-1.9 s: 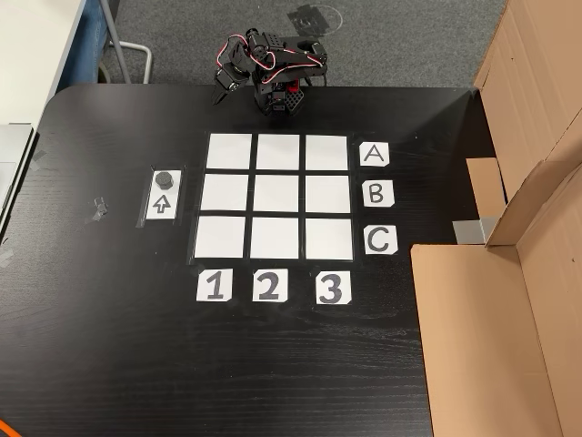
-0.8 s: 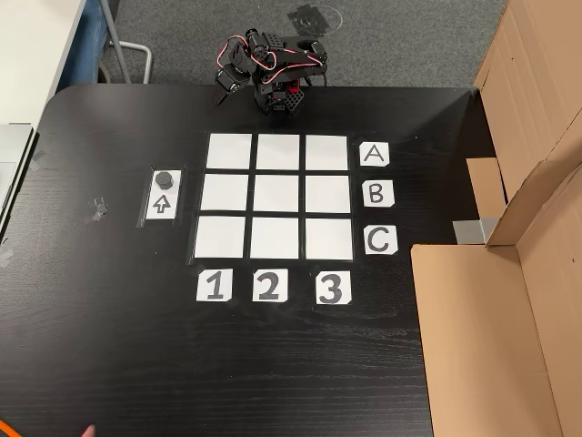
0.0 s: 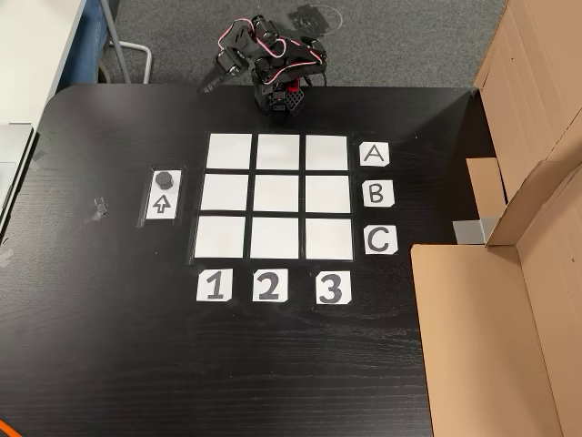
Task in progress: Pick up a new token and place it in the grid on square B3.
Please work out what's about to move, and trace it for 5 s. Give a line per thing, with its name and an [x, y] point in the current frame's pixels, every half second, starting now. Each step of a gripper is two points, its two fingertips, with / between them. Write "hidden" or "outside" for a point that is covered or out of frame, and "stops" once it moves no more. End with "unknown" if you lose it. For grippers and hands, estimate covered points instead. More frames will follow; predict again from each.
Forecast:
gripper: [204, 93]/[198, 94] [193, 81]/[175, 78] [168, 85]/[138, 89] [152, 92]/[117, 104] [157, 113]/[127, 133] [172, 139]/[147, 166] [168, 148]/[142, 175] [170, 157]/[144, 185] [174, 164]/[149, 193] [176, 171]/[162, 188] [176, 172]/[169, 180]

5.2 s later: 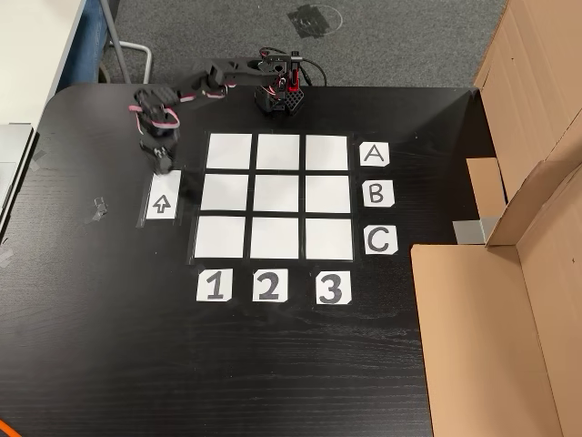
dark gray octagonal token: [164, 166] [161, 145] [207, 155] [251, 157] [280, 167] [305, 173] [318, 178] [319, 185] stops
gripper: [170, 164]/[162, 173] [166, 145]/[158, 152] [208, 154]/[203, 163] [254, 154]/[252, 165] [281, 165]/[281, 176] [308, 168]/[311, 179] [315, 172]/[319, 183] [316, 179]/[320, 189] [315, 175]/[326, 203] [307, 170]/[319, 207] [262, 158]/[262, 192]

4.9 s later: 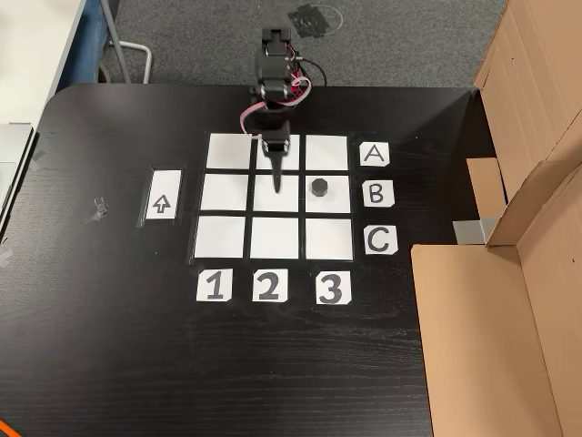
gripper: [276, 163]/[280, 198] [223, 136]/[212, 163] [195, 107]/[174, 127] [195, 93]/[179, 102] [205, 92]/[205, 92] [212, 93]/[212, 93] [212, 103]/[212, 103] [209, 106]/[209, 106] stops

